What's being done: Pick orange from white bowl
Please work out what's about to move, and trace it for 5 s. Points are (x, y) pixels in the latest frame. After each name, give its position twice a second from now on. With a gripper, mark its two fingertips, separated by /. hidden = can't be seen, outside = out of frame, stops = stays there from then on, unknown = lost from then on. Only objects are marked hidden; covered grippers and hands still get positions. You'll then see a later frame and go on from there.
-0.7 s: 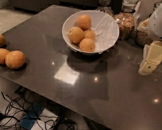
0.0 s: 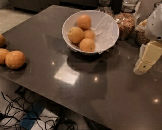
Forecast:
robot gripper: (137, 73)/(137, 67) (127, 69)/(127, 63) (116, 66)/(117, 60) (106, 62)/(108, 56) (97, 58)/(100, 53) (88, 53)/(92, 49) (85, 52)/(89, 48) (83, 49)/(87, 44) (82, 46)/(86, 42) (82, 45)/(86, 40) (83, 43)/(87, 38)

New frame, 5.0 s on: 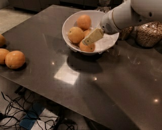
orange: (87, 46) (87, 46) (87, 46) (87, 46) (87, 46) (87, 46) (87, 46) (87, 46) (89, 44) (92, 39) (97, 31)
robot gripper: (83, 43)/(87, 38) (85, 42)/(88, 37) (84, 43)/(88, 37) (83, 46)/(86, 40) (82, 49)/(86, 42) (81, 50)/(85, 42) (81, 50)/(85, 42) (81, 50)/(85, 43) (83, 48)/(87, 41) (87, 44)/(90, 37) (94, 38)/(96, 30)

